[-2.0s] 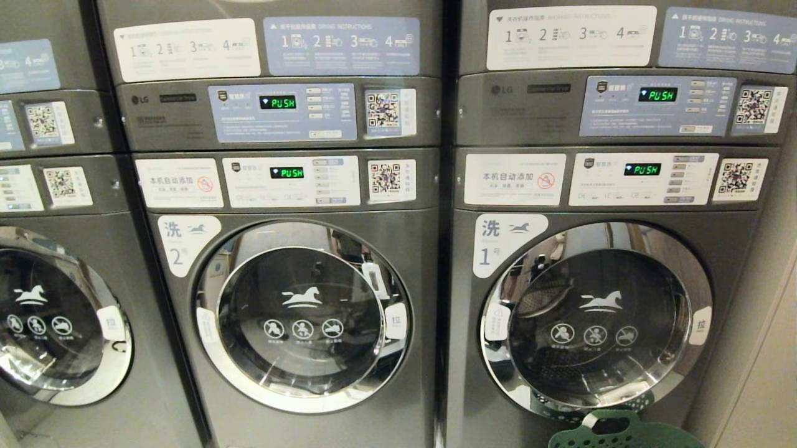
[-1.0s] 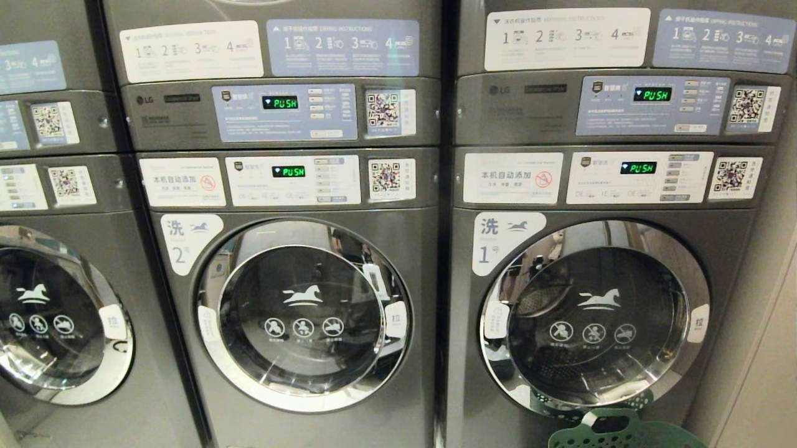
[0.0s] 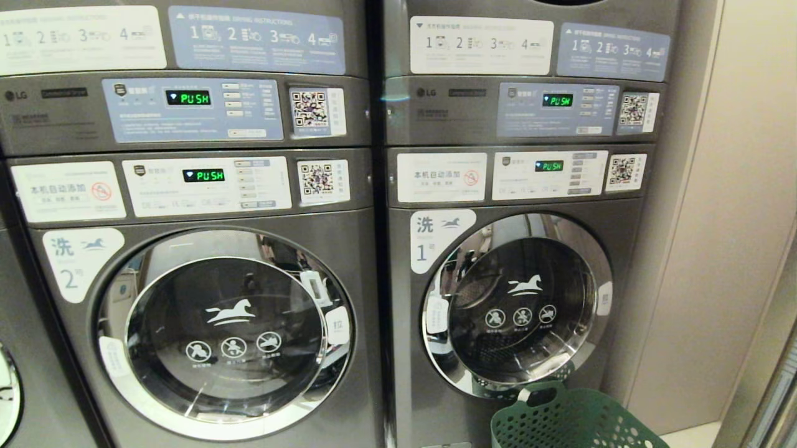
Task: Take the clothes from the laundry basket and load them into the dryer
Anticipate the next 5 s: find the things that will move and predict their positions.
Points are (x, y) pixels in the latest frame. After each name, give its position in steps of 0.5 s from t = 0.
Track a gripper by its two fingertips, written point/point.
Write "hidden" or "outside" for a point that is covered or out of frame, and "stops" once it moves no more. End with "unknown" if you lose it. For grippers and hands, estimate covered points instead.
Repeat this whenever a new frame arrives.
grey garment: hidden hidden hidden (567, 444) (570, 438) (572, 425) (576, 413) (580, 401) (584, 386) (587, 376) (589, 373)

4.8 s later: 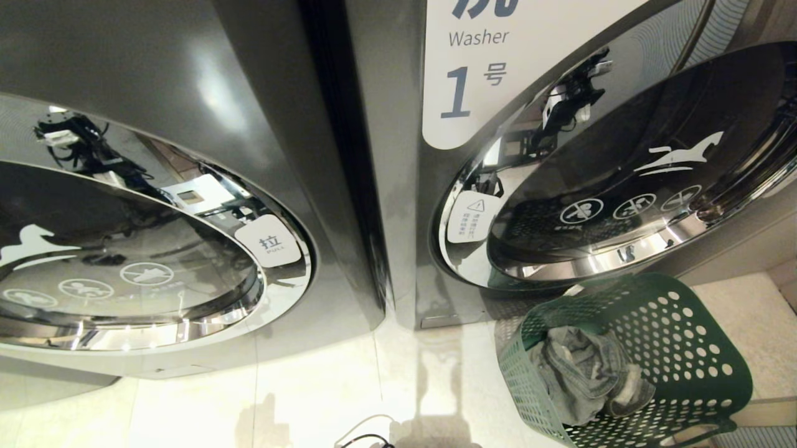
robot's right gripper: outside outside (741, 371)/(744, 373) (653, 338)/(685, 358) (617, 357)/(661, 384) (608, 359)/(655, 383) (603, 361)/(648, 381) (587, 352)/(627, 370) (576, 351)/(614, 368) (582, 356)/(601, 365) (590, 357)/(596, 360)

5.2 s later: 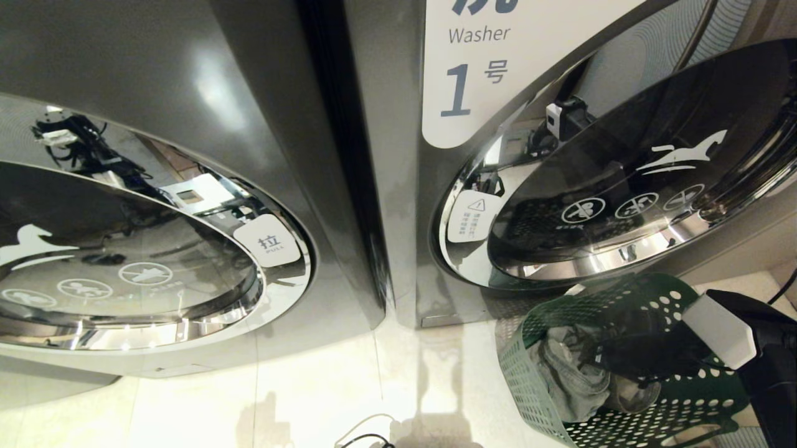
grey garment: (592, 372) (610, 363) (628, 353) (657, 344) (701, 336) (713, 383) (728, 404) (733, 409) stops
robot's right gripper: (593, 354)/(599, 357) (612, 350)/(618, 353) (642, 332)/(650, 335) (688, 315)/(698, 318) (782, 308)/(796, 309) outside outside outside outside outside outside

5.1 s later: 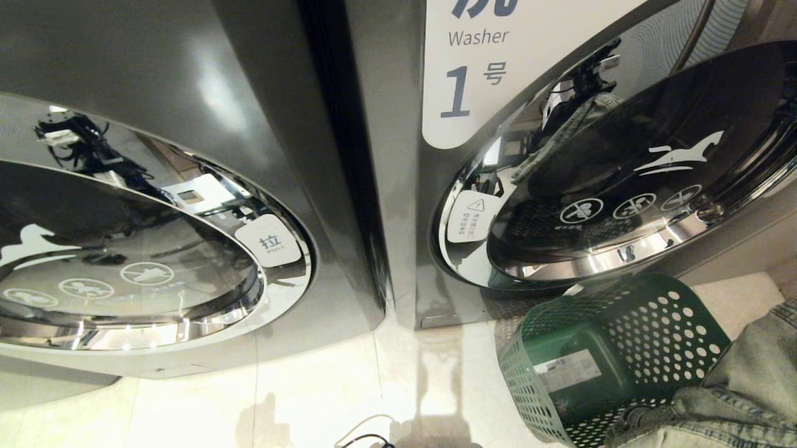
grey garment: (733, 409) (736, 417) (737, 419) (737, 419) (740, 420) (746, 421) (753, 423) (757, 423) stops

